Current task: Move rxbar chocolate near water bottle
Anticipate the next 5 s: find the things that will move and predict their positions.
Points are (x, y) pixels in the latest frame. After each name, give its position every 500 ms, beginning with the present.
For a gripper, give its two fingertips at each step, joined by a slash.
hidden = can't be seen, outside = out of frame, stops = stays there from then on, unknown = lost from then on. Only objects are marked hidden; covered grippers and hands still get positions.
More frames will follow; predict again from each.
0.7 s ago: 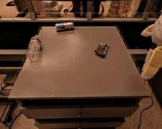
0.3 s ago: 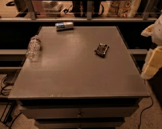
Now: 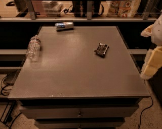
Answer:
robot gripper: (144, 77)/(141, 34) (134, 76)/(135, 36) (121, 69)/(127, 32) (111, 63)/(120, 27) (108, 61)/(119, 28) (104, 60)/(115, 30) (99, 60)/(109, 34) (95, 60)/(104, 38) (93, 60)/(102, 42) (94, 58)/(100, 45) (97, 54)/(101, 44)

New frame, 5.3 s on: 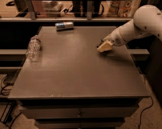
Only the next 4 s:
dark rxbar chocolate bar: (104, 46) (97, 40) (94, 38) (81, 39) (72, 41) (63, 42) (55, 44) (50, 50) (46, 53)
robot gripper: (99, 50)/(102, 43) (92, 45)/(94, 37) (89, 43)/(92, 35) (77, 44)/(79, 35) (67, 46)/(69, 37) (59, 48)/(60, 38) (51, 49)/(51, 40) (46, 54)/(47, 45) (42, 57)/(43, 47)

